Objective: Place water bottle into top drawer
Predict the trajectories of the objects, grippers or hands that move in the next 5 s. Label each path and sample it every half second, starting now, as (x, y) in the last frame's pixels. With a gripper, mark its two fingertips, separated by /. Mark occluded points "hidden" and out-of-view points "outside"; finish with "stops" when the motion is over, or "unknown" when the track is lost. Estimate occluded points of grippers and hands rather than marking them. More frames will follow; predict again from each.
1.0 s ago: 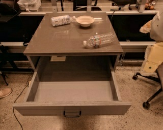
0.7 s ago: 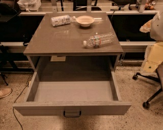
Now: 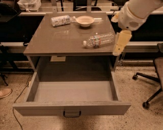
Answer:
clear plastic water bottle: (99, 40) (99, 40) (99, 40) (99, 40) (99, 40) (99, 42) (100, 41) (103, 42) (101, 53) (98, 57) (97, 63)
robot gripper with yellow fingers: (116, 54)/(115, 43) (109, 53)/(108, 41) (101, 51)/(102, 39) (96, 50)/(97, 37) (97, 52)/(97, 39) (97, 49)/(98, 41) (98, 47)/(99, 41) (102, 48)/(101, 42) (98, 59)/(99, 52) (96, 64)/(96, 57) (94, 69)/(95, 62)

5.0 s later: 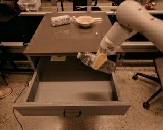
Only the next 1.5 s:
clear plastic water bottle: (97, 63) (92, 77) (85, 82) (78, 83)
robot gripper with yellow fingers: (94, 69)/(95, 62) (89, 82)/(90, 75) (82, 87)/(83, 81) (75, 88)/(76, 82)

